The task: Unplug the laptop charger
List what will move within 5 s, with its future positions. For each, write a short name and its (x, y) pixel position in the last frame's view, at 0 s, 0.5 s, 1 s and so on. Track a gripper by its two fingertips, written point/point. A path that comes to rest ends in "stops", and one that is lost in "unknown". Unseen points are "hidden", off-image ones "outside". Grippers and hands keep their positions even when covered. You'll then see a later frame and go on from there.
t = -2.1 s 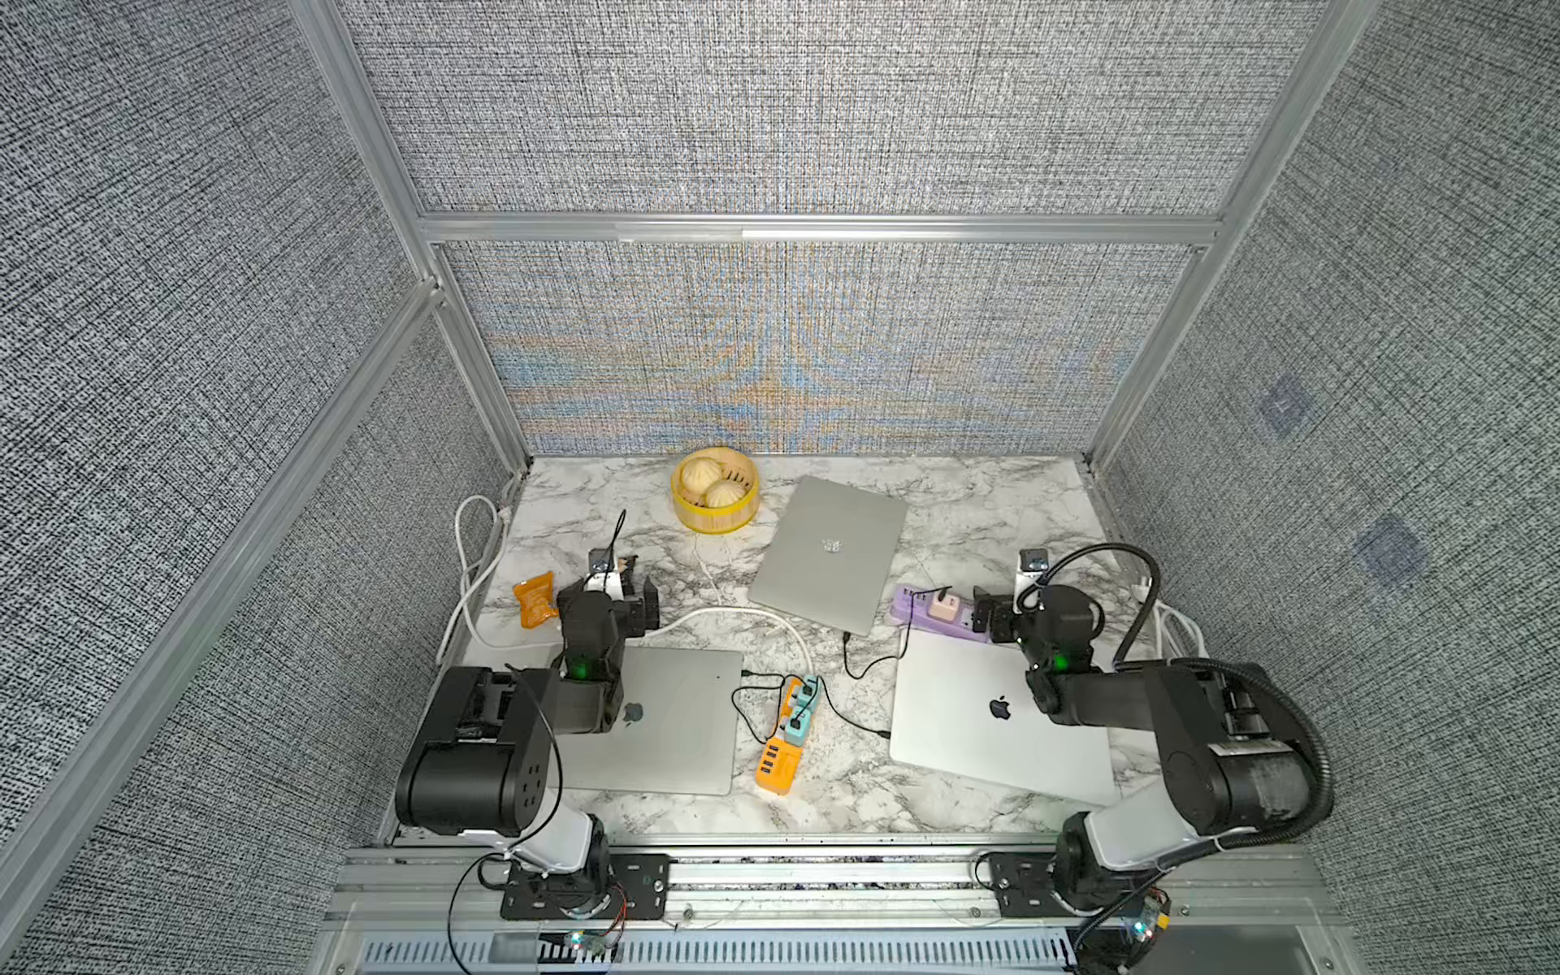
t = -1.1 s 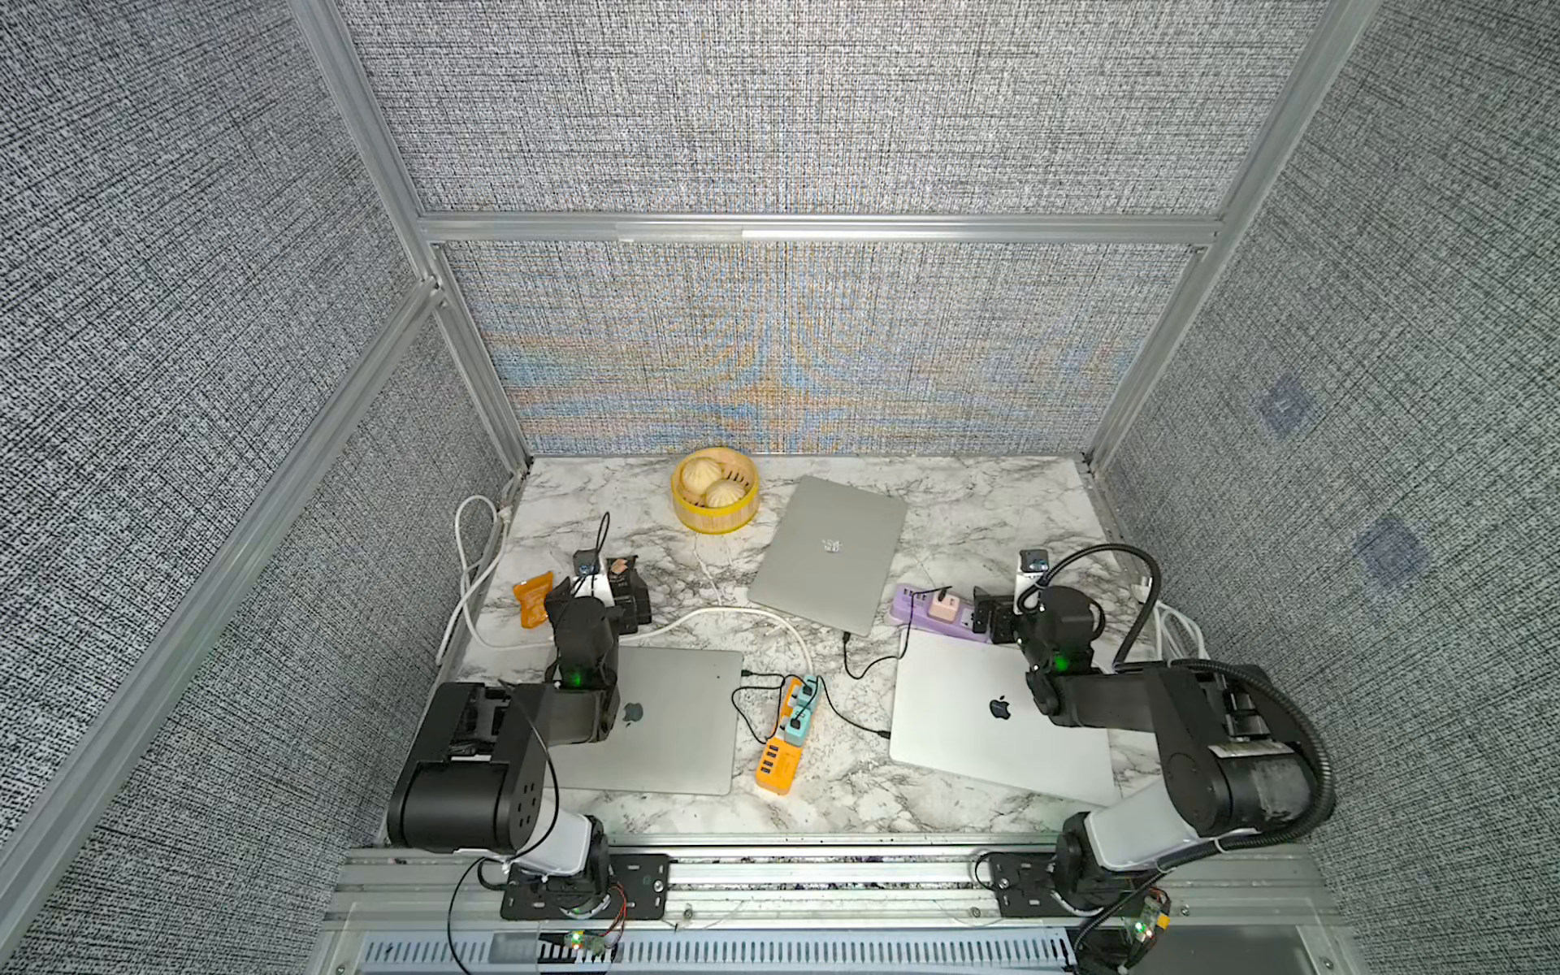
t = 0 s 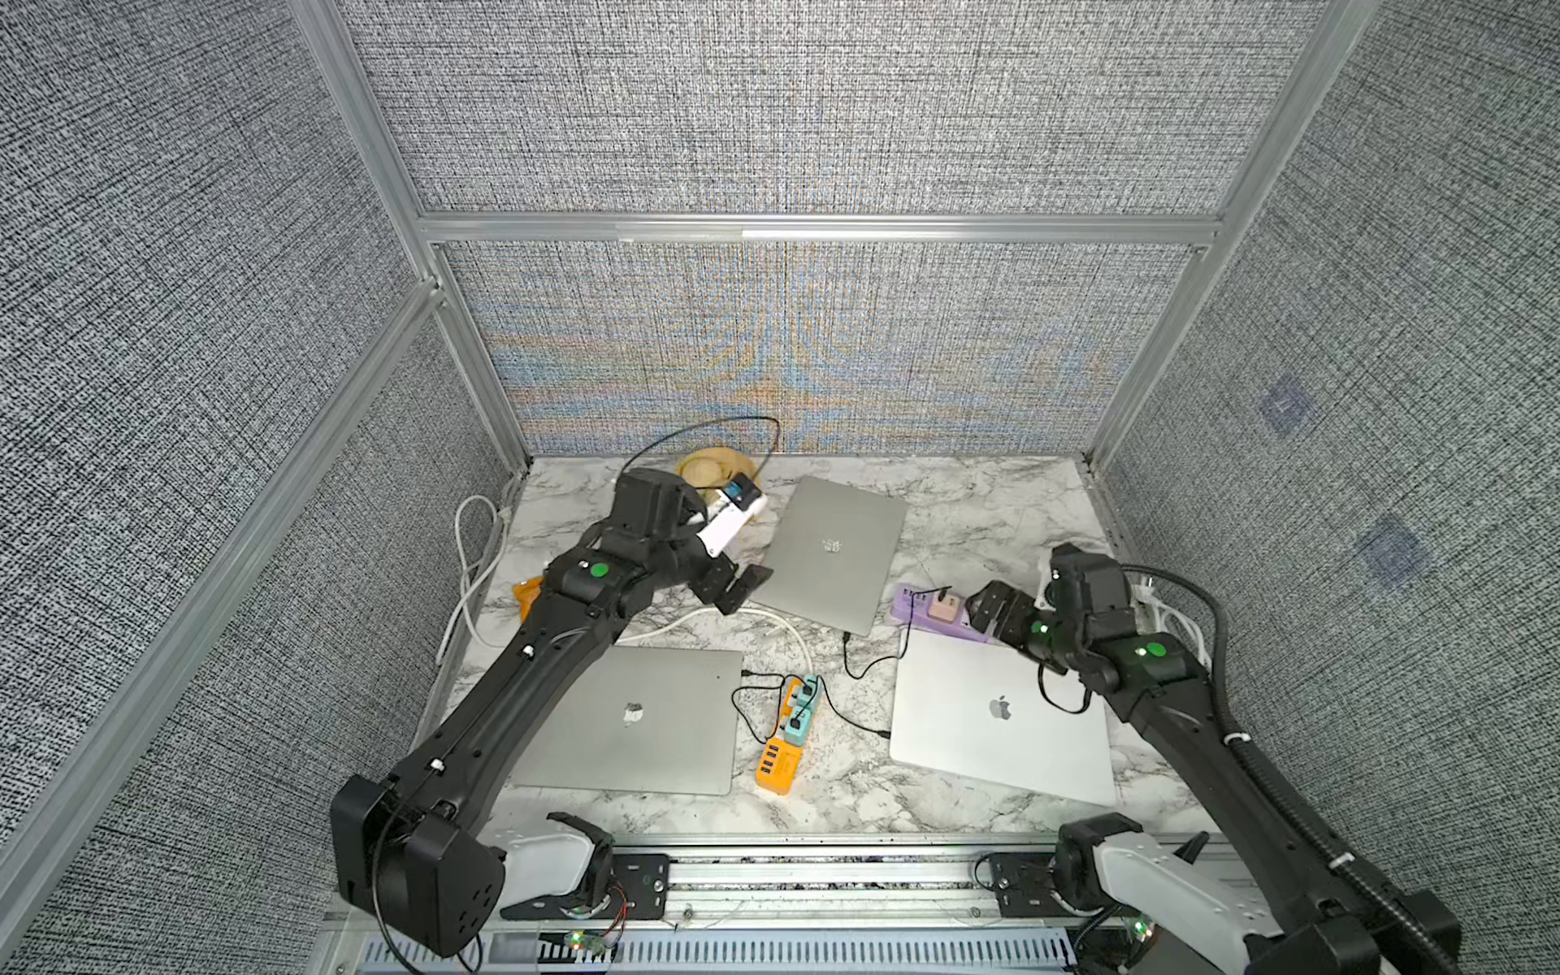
robot's left gripper: (722, 521)/(766, 569) (831, 620)/(842, 679) (878, 677)/(878, 719) (882, 700)/(879, 732) (882, 716)/(879, 743) (885, 720)/(882, 741) (881, 727)/(879, 743) (885, 732)/(884, 737) (877, 731)/(876, 734) (890, 716)/(889, 719) (903, 704)/(902, 718)
robot's right gripper: (969, 603)/(1022, 632) (926, 701)/(964, 732) (935, 720)/(954, 740) stops

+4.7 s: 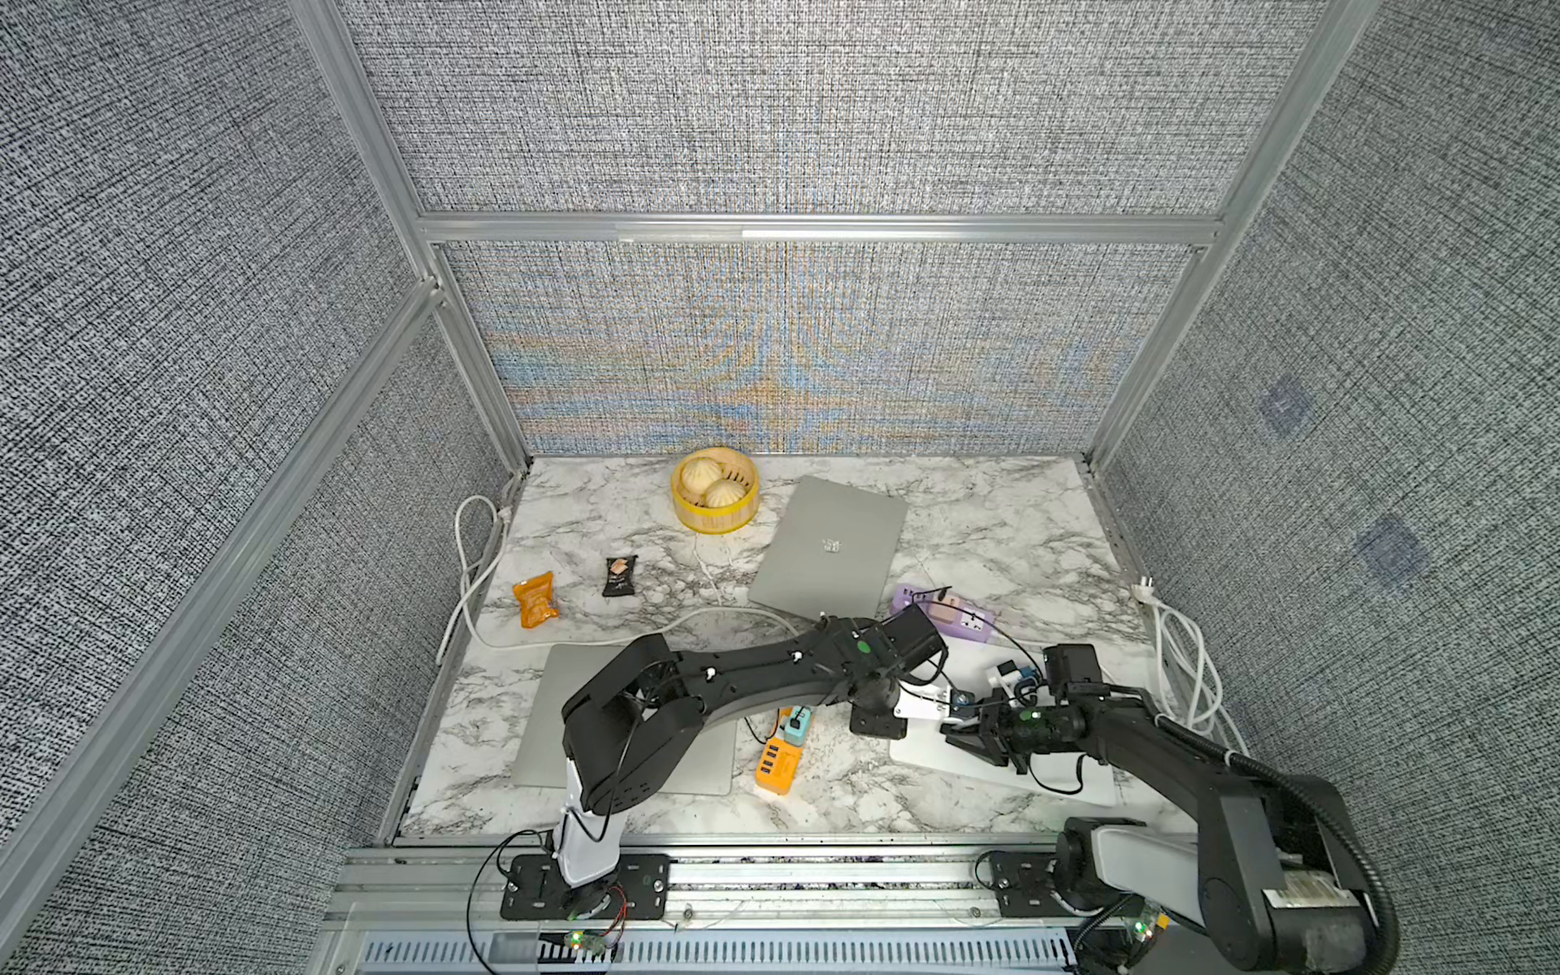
robot's left gripper: (897, 712)/(897, 715) (906, 693)/(906, 714) (841, 640)/(857, 661) (736, 697)/(753, 701) (747, 759)/(752, 759) (756, 759)/(757, 759) stops
robot's right gripper: (941, 730)/(947, 739) (947, 721)/(958, 735) (911, 709)/(936, 703) (854, 768)/(874, 727) (822, 770)/(838, 727) (810, 765)/(826, 726) (802, 755)/(818, 717) (797, 752)/(813, 715) stops

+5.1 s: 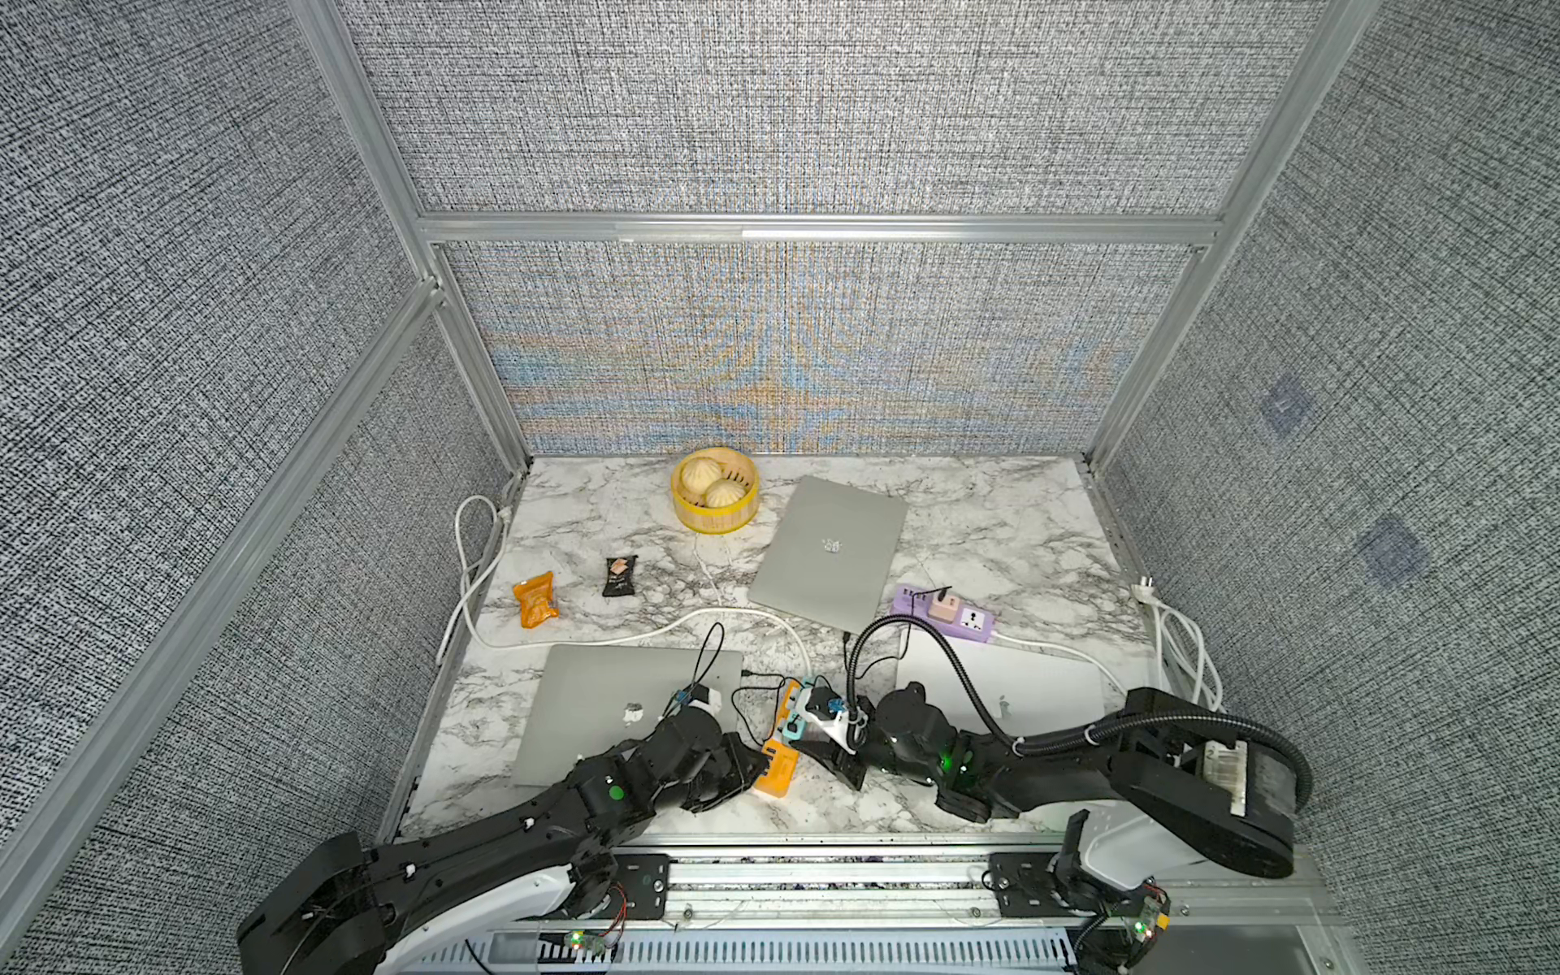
teal charger: (792, 724) (795, 726) (795, 729) (795, 729) (795, 729) (795, 729) (799, 726) (799, 724) (803, 722) (816, 707) (839, 650)
black cable of teal charger: (841, 704) (841, 704) (841, 704) (841, 704) (841, 704) (841, 704) (841, 704) (841, 704) (844, 703) (859, 689) (872, 665)
robot's left gripper: (760, 764)/(765, 761) (764, 762)/(768, 759) (765, 758)/(769, 755) (766, 757)/(770, 754) (767, 757)/(771, 754) (769, 755)/(774, 751) (769, 756)/(774, 752) (773, 755)/(779, 751) (775, 756)/(780, 753) (756, 741)/(762, 737) (743, 716)/(749, 712)
robot's right gripper: (792, 742)/(801, 718) (795, 745)/(804, 721) (792, 746)/(802, 721) (790, 746)/(800, 721) (795, 744)/(805, 719) (790, 743)/(800, 718) (794, 743)/(805, 718) (795, 739)/(806, 715) (794, 744)/(803, 718) (819, 724)/(830, 698) (830, 674)/(844, 649)

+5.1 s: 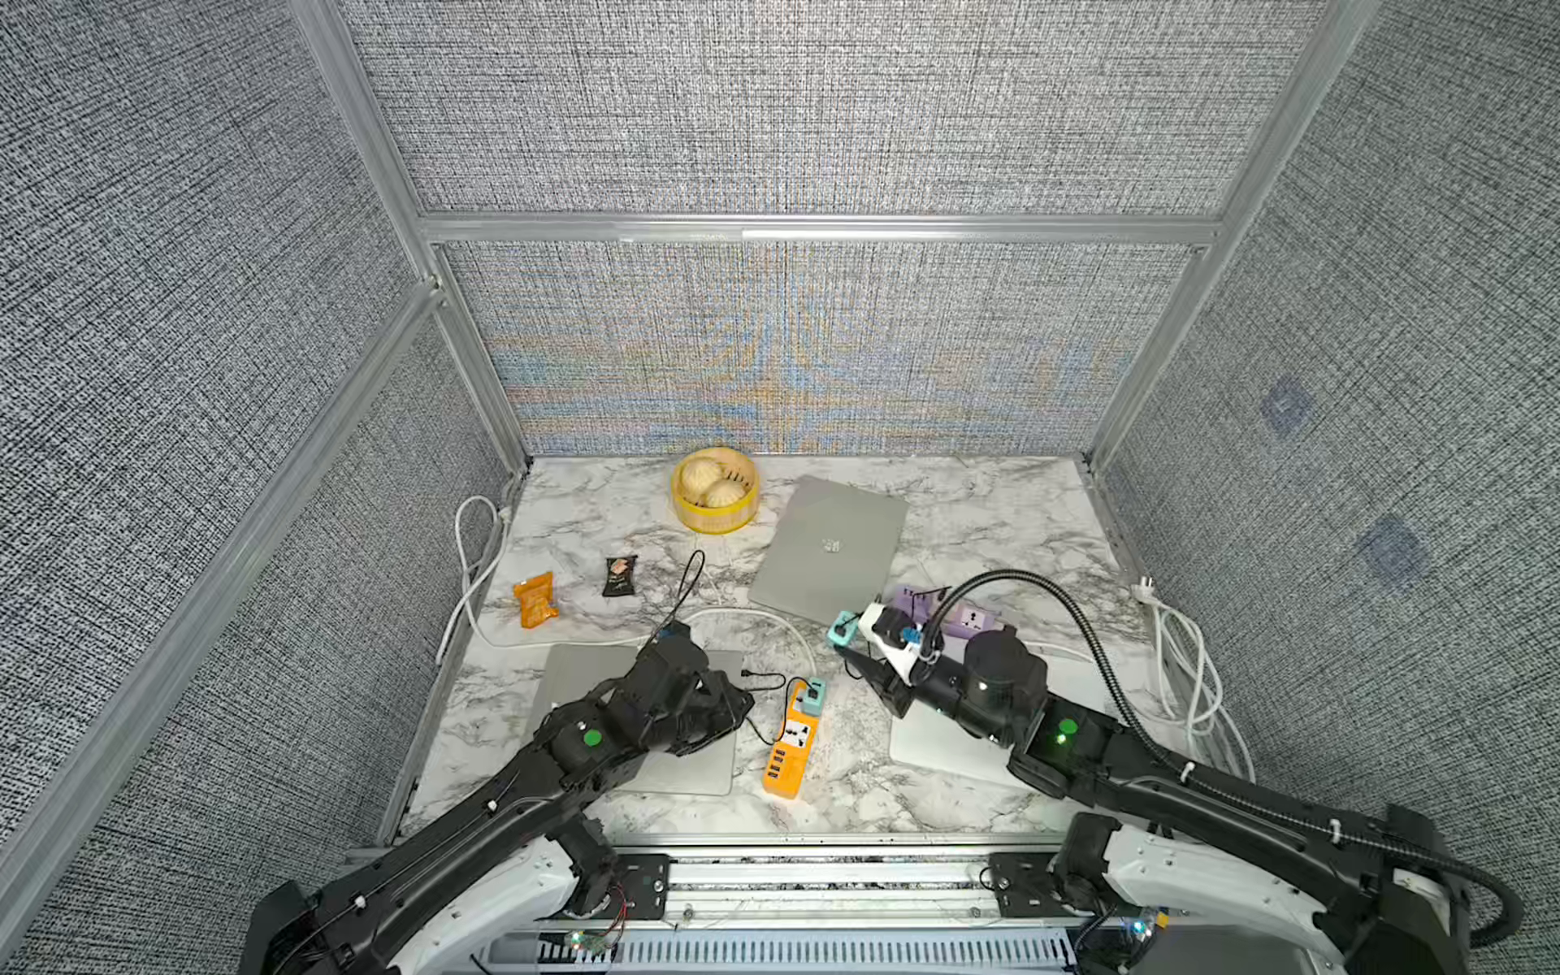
teal charger: (846, 631) (905, 518) (956, 500) (964, 523) (960, 548) (954, 566) (949, 578) stops
black cable of teal charger: (875, 658) (933, 554) (972, 533) (977, 550) (978, 560) stops
robot's left gripper: (745, 703)/(752, 699) (783, 643)/(791, 639) (839, 580)/(848, 575) (886, 546)/(893, 541) (887, 554)/(895, 548) (884, 562)/(892, 556) (879, 571)/(888, 565) (873, 571)/(883, 565) (838, 594)/(854, 590) (836, 627)/(856, 631) (839, 645)/(857, 649)
robot's right gripper: (837, 643)/(854, 619) (896, 530)/(917, 512) (952, 511)/(972, 498) (956, 535)/(974, 522) (955, 558)/(970, 545) (950, 567)/(964, 555) (945, 576)/(959, 565) (938, 566)/(961, 547) (940, 514)/(970, 505) (883, 524)/(904, 532) (887, 526)/(905, 536)

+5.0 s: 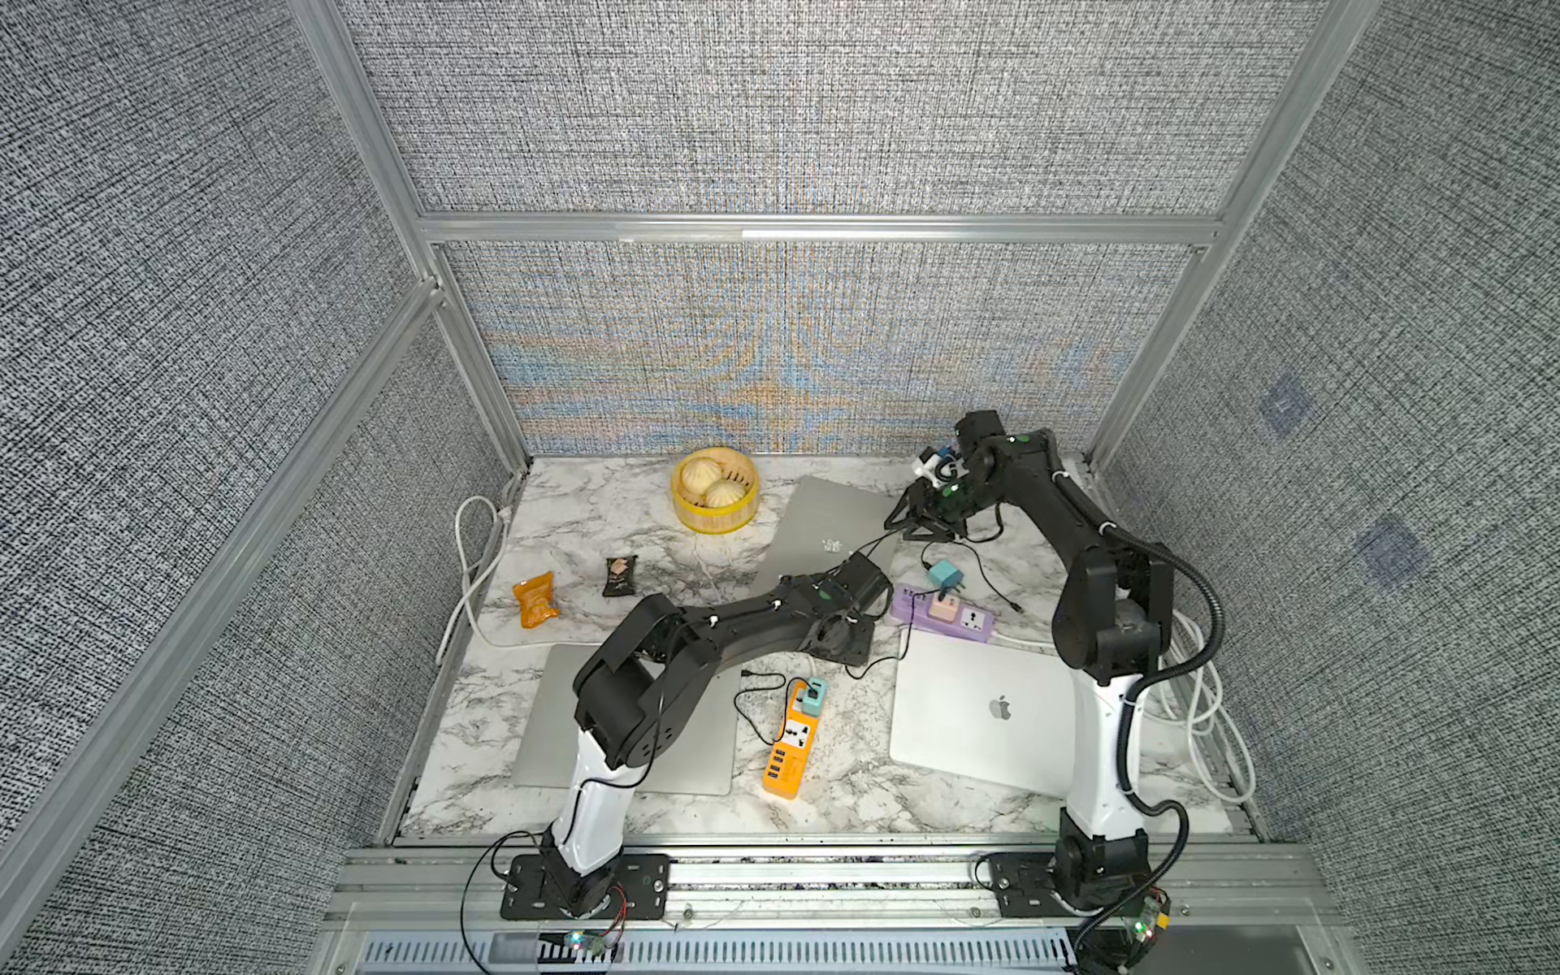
robot's left gripper: (839, 645)/(857, 649) (840, 644)/(858, 649) (838, 645)/(852, 649) (844, 641)/(855, 644) (844, 640)/(851, 642) (846, 641)/(849, 642) (846, 648)/(850, 649) (842, 655)/(855, 659) (856, 620)/(872, 622) (863, 605)/(877, 603) (879, 599)/(891, 595)
robot's right gripper: (887, 526)/(906, 536) (877, 538)/(891, 546) (871, 548)/(884, 554) (870, 562)/(882, 568) (869, 570)/(881, 576) (871, 576)/(883, 581) (872, 577)/(884, 582) (871, 554)/(885, 560) (908, 523)/(931, 530) (945, 567)/(981, 578) (934, 578)/(971, 591)

